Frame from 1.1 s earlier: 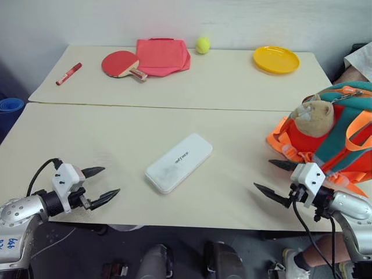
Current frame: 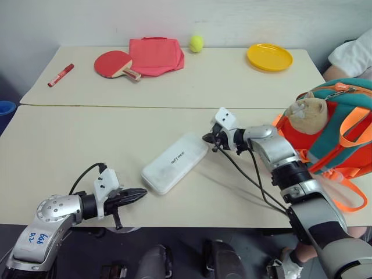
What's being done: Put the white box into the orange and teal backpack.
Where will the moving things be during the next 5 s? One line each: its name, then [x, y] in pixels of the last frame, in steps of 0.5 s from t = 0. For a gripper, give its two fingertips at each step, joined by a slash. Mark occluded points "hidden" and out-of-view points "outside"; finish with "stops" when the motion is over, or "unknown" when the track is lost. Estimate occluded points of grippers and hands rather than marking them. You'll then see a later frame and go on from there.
white plastic box: [175, 163] [180, 167] [191, 174] [192, 176] [187, 175] [186, 173] [195, 164] [203, 181] [176, 170] [142, 155] [162, 145]
orange and teal backpack: [335, 129] [333, 128] [335, 131] [337, 132] [338, 133] [339, 133] [340, 134] [335, 131] [306, 131] [265, 134] [263, 137]
beige plush keychain: [308, 115] [306, 115] [309, 116] [312, 117] [313, 118] [314, 118] [315, 119] [310, 117] [267, 113] [203, 117] [211, 133]
left gripper: [146, 190]/[147, 192] [147, 178]/[147, 179] [143, 171]/[146, 175] [149, 172]/[154, 174] [163, 173]/[168, 171] [173, 173]/[177, 172] [177, 171]/[181, 169] [182, 184]/[187, 187] [159, 174]/[163, 176] [130, 160]/[134, 160] [150, 148]/[154, 152]
right gripper: [203, 137]/[202, 138] [212, 151]/[212, 153] [235, 177]/[234, 179] [238, 184]/[237, 186] [228, 178]/[227, 180] [229, 178]/[227, 182] [269, 187]/[256, 198] [348, 170]/[317, 183] [278, 151]/[260, 160] [203, 160]/[198, 165] [220, 165]/[216, 170]

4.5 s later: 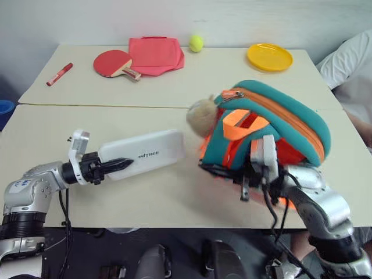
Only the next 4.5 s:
white plastic box: [142, 155] [162, 145] [183, 135] [244, 127] hidden hidden hidden hidden hidden hidden
orange and teal backpack: [265, 134] [263, 137] [260, 141] [262, 139] [256, 137] [260, 135] [255, 135] [251, 135] [253, 135] [256, 135]
beige plush keychain: [203, 117] [211, 133] [219, 150] [216, 149] [208, 149] [219, 143] [193, 134] [168, 124] [174, 146] [178, 154]
left gripper: [130, 160]/[134, 160] [150, 148]/[154, 152] [171, 136]/[174, 144] [233, 124]/[230, 138] [220, 118]/[213, 147] [205, 121]/[200, 158] [182, 119]/[181, 142] [159, 116]/[162, 126] [149, 147]/[152, 162] [130, 166]/[135, 189]
right gripper: [203, 160]/[198, 165] [220, 165]/[216, 170] [237, 170]/[233, 175] [237, 168]/[233, 173] [233, 165]/[229, 170] [233, 163]/[229, 167] [235, 162]/[231, 166] [238, 161]/[234, 165] [261, 172]/[253, 186] [289, 184]/[276, 210]

